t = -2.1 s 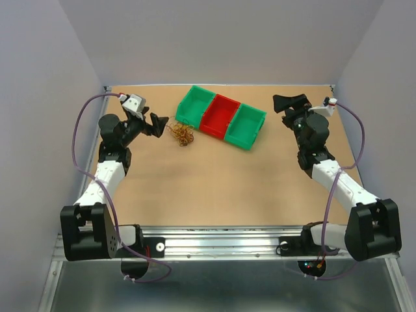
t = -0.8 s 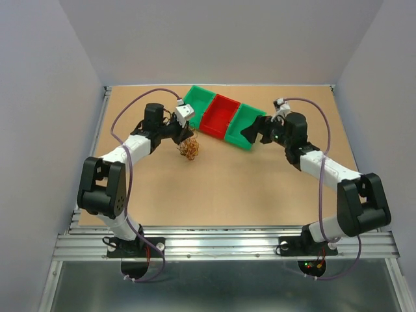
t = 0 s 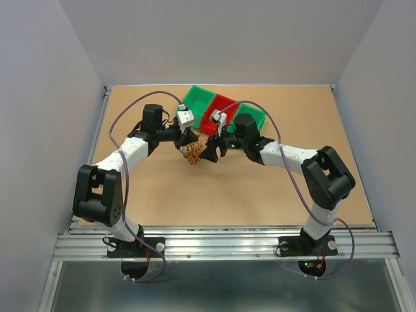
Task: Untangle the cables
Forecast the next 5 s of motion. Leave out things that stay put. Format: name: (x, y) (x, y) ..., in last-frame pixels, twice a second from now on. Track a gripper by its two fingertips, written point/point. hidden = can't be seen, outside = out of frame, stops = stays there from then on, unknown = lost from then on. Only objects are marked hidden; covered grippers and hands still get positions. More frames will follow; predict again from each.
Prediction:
tangle of thin yellow and red cables: (193, 151) (190, 148) (229, 148) (223, 156) (222, 158) (220, 151) (218, 131) (199, 146) (180, 163) (183, 166) (181, 171)
thin dark brown cable: (192, 151) (190, 148) (226, 149) (219, 155) (216, 157) (204, 145) (174, 120) (174, 131) (179, 146) (183, 142) (149, 96)
thin red cable: (193, 151) (190, 148) (229, 148) (223, 156) (222, 158) (220, 151) (216, 131) (198, 146) (180, 163) (183, 166) (181, 171)
robot's left gripper: (199, 139)/(199, 139) (195, 137)/(195, 137) (154, 113)/(157, 115) (185, 126)/(195, 145) (207, 140)/(211, 157) (187, 125)/(187, 125) (134, 107)/(134, 107) (144, 111)/(144, 111) (182, 129)/(182, 129) (184, 124)/(184, 124) (151, 42)/(151, 42)
robot's right gripper: (199, 156)/(205, 145) (199, 146)/(199, 146) (221, 136)/(221, 136) (226, 139)/(226, 139) (220, 144)/(220, 144) (238, 130)/(238, 130) (303, 129)/(303, 129) (273, 133)/(290, 132) (212, 159)/(223, 142) (190, 156)/(199, 139) (168, 154)/(170, 149)

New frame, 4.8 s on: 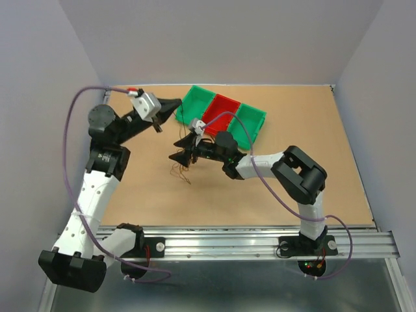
tangle of thin yellow and red cables: (184, 164) (177, 183) stops
thin dark brown cable: (182, 130) (99, 45) (149, 104) (183, 140) (195, 147) (201, 151) (193, 148) (192, 148) (202, 147) (202, 142) (207, 139)
thin red cable: (184, 164) (176, 181) stops
robot's left gripper: (181, 100)/(181, 100) (68, 19)/(68, 19) (168, 89)/(168, 89) (181, 115)/(181, 115) (195, 125)/(195, 125) (200, 133)/(200, 133) (189, 124)/(189, 124) (187, 119)/(187, 119) (201, 128)/(201, 128) (208, 128)/(208, 128) (209, 130)/(209, 130)
robot's right gripper: (169, 155)/(174, 144) (167, 153)/(170, 146) (181, 147)/(189, 135) (193, 148)/(208, 130) (189, 151)/(204, 132) (192, 145)/(199, 136) (190, 158)/(191, 153) (190, 159)/(190, 159) (199, 145)/(199, 145) (199, 129)/(199, 129) (216, 117)/(216, 117)

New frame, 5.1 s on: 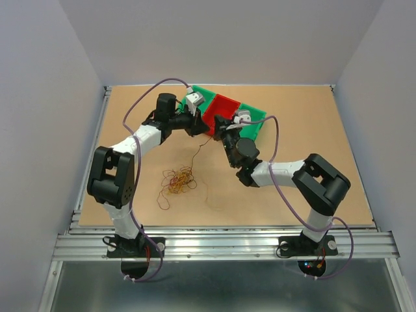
tangle of thin yellow and red cables: (177, 183) (190, 169) (194, 164) (198, 162) stops
thin dark brown cable: (208, 138) (223, 125) (224, 116) (235, 101) (245, 92) (245, 101) (245, 116) (245, 124) (247, 126) stops
thin red cable: (176, 181) (188, 167) (193, 161) (196, 159) stops
robot's left gripper: (209, 129)/(209, 129) (207, 128)/(212, 134) (204, 126)/(212, 137) (220, 147)/(223, 156) (211, 140)/(216, 148) (200, 126)/(206, 133) stops
robot's right gripper: (217, 113)/(217, 113) (231, 101)/(231, 101) (226, 96)/(226, 96) (232, 89)/(232, 89) (243, 80)/(243, 80) (244, 85)/(244, 85) (247, 97)/(247, 97) (244, 111)/(244, 111) (253, 107)/(253, 107) (246, 118)/(246, 118) (243, 120)/(249, 120)

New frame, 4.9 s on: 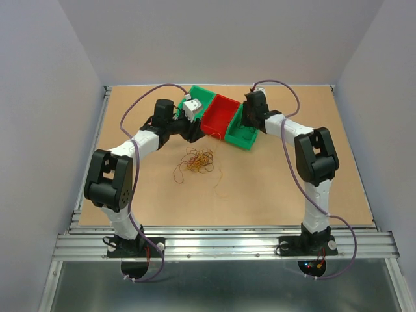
tangle of thin yellow and red cables: (198, 162) (198, 162) (198, 162) (198, 162) (198, 162) (200, 157) (196, 153) (183, 151) (181, 144) (188, 147) (205, 150)
thin red cable: (196, 159) (196, 159) (196, 159) (196, 159) (196, 159) (198, 153) (196, 146) (186, 134) (133, 99) (133, 104) (22, 129)
robot's left gripper: (199, 127)/(206, 135) (201, 124)/(208, 133) (200, 124)/(211, 139) (210, 136)/(217, 153) (208, 145)/(209, 148) (207, 140)/(207, 140) (201, 132)/(201, 132) (186, 112)/(186, 112) (111, 73)/(111, 73) (110, 77)/(110, 77) outside
robot's right gripper: (243, 121)/(248, 121) (243, 113)/(243, 113) (242, 118)/(242, 118) (242, 117)/(245, 116) (243, 119)/(248, 118) (224, 126)/(232, 122) (207, 144)/(211, 130) (190, 153)/(190, 147) (190, 150)/(190, 149) (197, 153)/(197, 152) (214, 154)/(215, 153)

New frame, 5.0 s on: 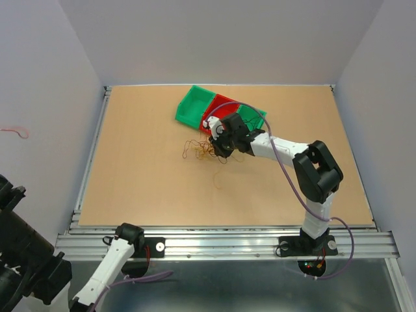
tangle of thin yellow and red cables: (205, 150) (203, 151) (213, 168) (222, 185) (223, 187) stops
thin red cable: (13, 133) (138, 82) (166, 72) (192, 65) (194, 84) (200, 99) (197, 106) (196, 107) (192, 108) stops
robot's left gripper: outside (104, 64)/(104, 64) (176, 69)/(176, 69) (182, 45)/(182, 45) (182, 58)/(182, 58) (195, 79)/(195, 79) (195, 101)/(195, 101) (190, 101)/(190, 101) (186, 98)/(186, 98) (191, 111)/(196, 113) (176, 97)/(193, 104)
robot's right gripper: (214, 154)/(215, 153) (212, 156)/(213, 155) (209, 168)/(209, 166) (210, 175)/(209, 170) (209, 174)/(209, 169) (207, 160)/(208, 155) (218, 130)/(222, 127) (222, 124)/(225, 122) (223, 123)/(227, 121) (224, 124)/(229, 122) (227, 143)/(236, 138)

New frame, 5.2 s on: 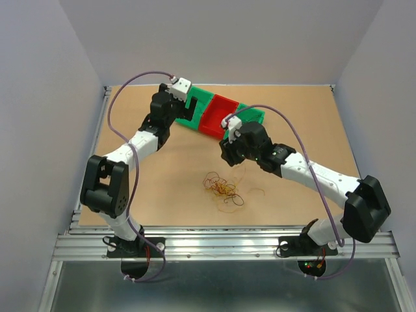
tangle of thin yellow and red cables: (223, 189) (223, 189) (223, 189) (222, 189) (223, 189) (225, 182) (223, 165) (219, 162) (222, 160) (228, 155) (246, 133)
robot's left gripper: (173, 96)/(193, 104) (172, 106)/(191, 120) (171, 107)/(190, 121) (173, 107)/(191, 122) (174, 108)/(192, 123) (184, 115)/(199, 133) (198, 128)/(206, 151) (201, 132)/(206, 157) (207, 140)/(211, 161) (210, 149)/(210, 149) (162, 114)/(162, 114)
robot's right gripper: (220, 157)/(228, 150) (212, 177)/(217, 169) (209, 188)/(212, 179) (207, 186)/(211, 175) (209, 186)/(210, 184) (214, 165)/(214, 165) (221, 145)/(221, 145) (223, 138)/(223, 138) (224, 136)/(224, 136) (226, 134)/(226, 134) (310, 135)/(310, 135)

